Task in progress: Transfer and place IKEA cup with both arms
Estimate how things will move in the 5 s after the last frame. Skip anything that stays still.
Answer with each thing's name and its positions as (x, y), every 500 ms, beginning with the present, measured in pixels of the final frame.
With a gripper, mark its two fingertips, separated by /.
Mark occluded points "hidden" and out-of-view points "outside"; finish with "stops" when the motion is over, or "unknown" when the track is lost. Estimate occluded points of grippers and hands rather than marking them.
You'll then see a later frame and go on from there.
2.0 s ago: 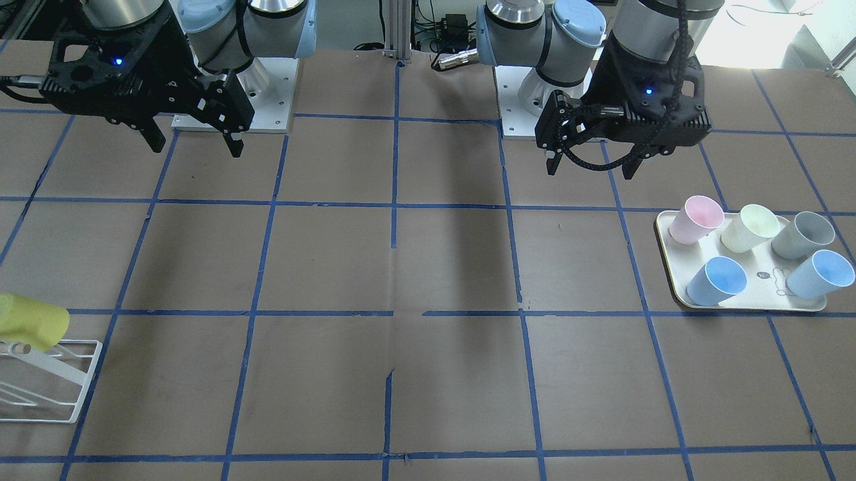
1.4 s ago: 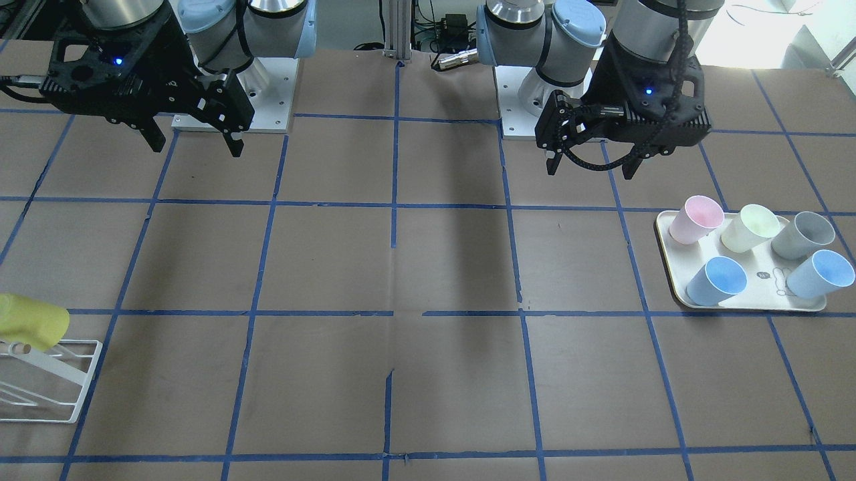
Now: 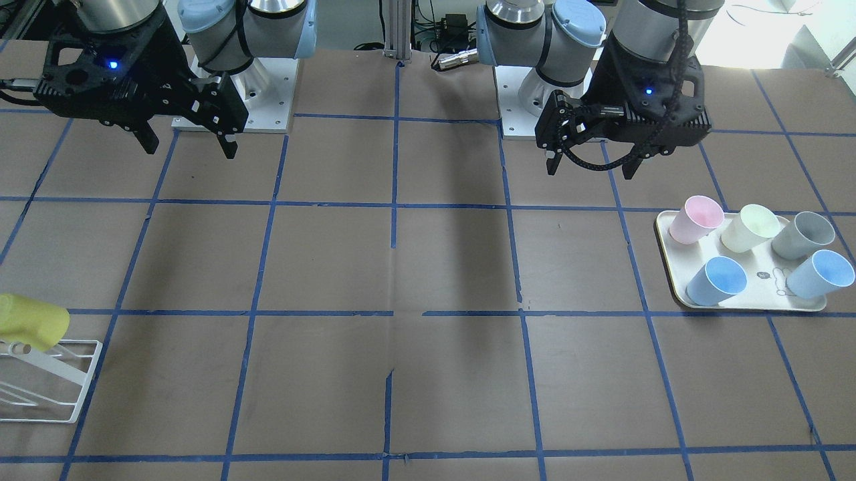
robot's right gripper: (229, 152)/(158, 148) (228, 152)/(157, 148) (175, 159)/(101, 158) (30, 157)/outside outside outside outside outside (5, 253)/outside (22, 269)/outside (27, 280)/outside

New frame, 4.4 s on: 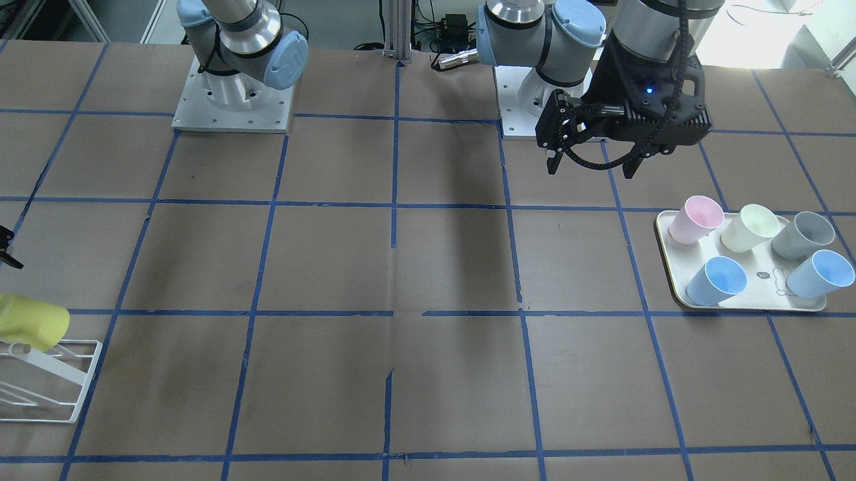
yellow cup: (29, 322) (29, 322) (29, 322) (29, 322) (27, 320) (17, 311) (8, 303) (2, 275) (0, 222) (33, 192) (104, 169)
robot's left gripper: (622, 175)/(553, 171) (621, 175)/(553, 171) (621, 175)/(553, 171) (621, 175)/(552, 171) (620, 175)/(551, 170) (620, 176)/(552, 172) (620, 177)/(551, 173) (619, 176)/(551, 172) (612, 176)/(543, 169) (599, 175)/(533, 165) (543, 179)/(491, 160)
robot's right gripper: (20, 267)/outside (26, 280)/outside (33, 282)/outside (37, 284)/outside (38, 288)/outside (33, 294)/(2, 329) (7, 286)/outside outside outside (17, 161)/outside (109, 138)/(82, 181)

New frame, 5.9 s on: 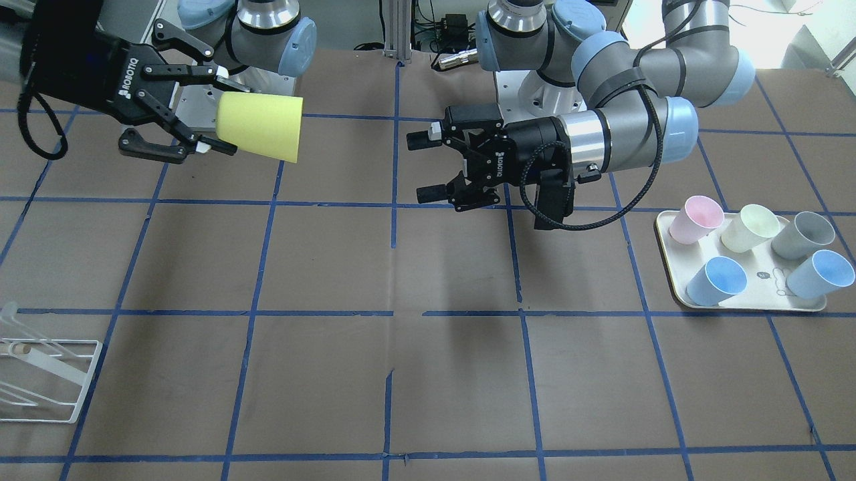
yellow cup: (259, 126) (308, 114) (322, 110) (328, 108) (331, 108) (335, 107) (339, 106) (342, 102) (346, 92) (349, 83) (355, 89)
robot's left gripper: (416, 195)/(405, 146) (375, 170)/(371, 118) (368, 152)/(372, 98) (368, 152)/(375, 97) (358, 160)/(365, 109) (344, 148)/(348, 99) (333, 125)/(335, 97) (332, 116)/(333, 90) (333, 102)/(333, 96) (335, 103)/(336, 96) (345, 114)/(345, 110)
robot's right gripper: (248, 95)/(235, 145) (295, 85)/(286, 136) (310, 79)/(303, 130) (312, 79)/(305, 130) (319, 78)/(312, 129) (322, 77)/(316, 128) (322, 76)/(316, 128) (321, 73)/(314, 129) (319, 67)/(310, 132) (314, 61)/(303, 136) (299, 78)/(284, 147)

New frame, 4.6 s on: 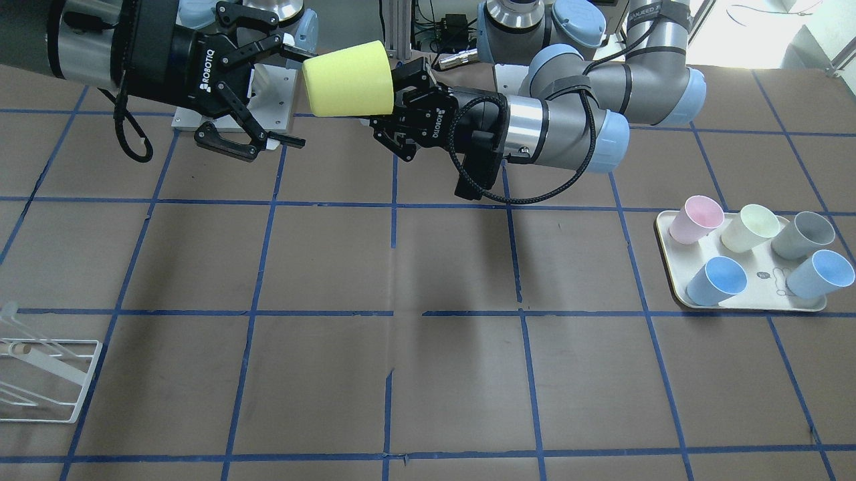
yellow cup: (349, 81) (356, 90) (383, 134) (464, 169) (566, 199) (665, 223) (754, 210) (789, 226) (790, 244) (785, 262) (776, 266)
robot's left gripper: (336, 104)/(336, 98) (347, 116)/(347, 112) (387, 168)/(386, 164) (469, 229)/(467, 227) (567, 233)/(564, 233) (674, 228)/(671, 228) (763, 217)/(760, 216) (803, 232)/(800, 232) (806, 261)/(803, 260) (795, 271)/(792, 271) (778, 275)/(776, 274)
robot's right gripper: (313, 62)/(302, 137) (296, 80)/(281, 149) (265, 96)/(243, 157) (238, 115)/(200, 166) (219, 126)/(167, 162) (229, 128)/(167, 148) (248, 141)/(179, 147) (235, 151)/(165, 149) stops

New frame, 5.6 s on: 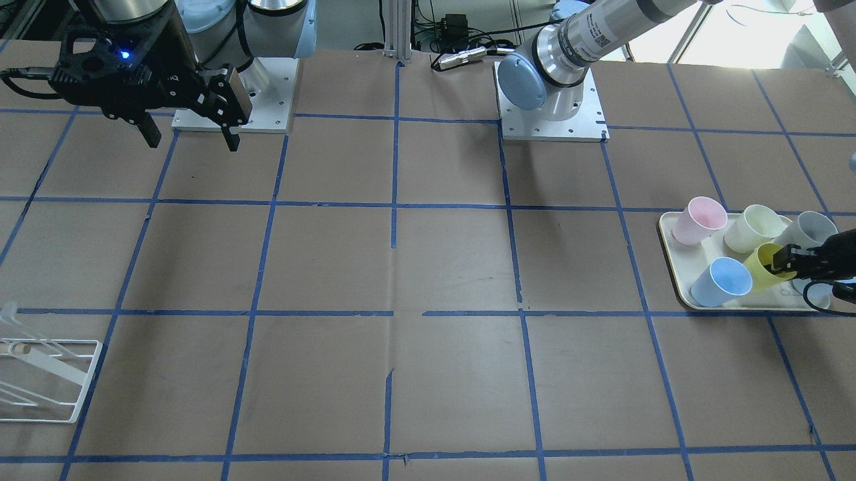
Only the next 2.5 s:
robot's left gripper: (774, 275)/(768, 274) (794, 278)/(764, 268) (802, 276)/(770, 265) (832, 265)/(789, 253) (784, 231)/(726, 220) (656, 189)/(592, 181)

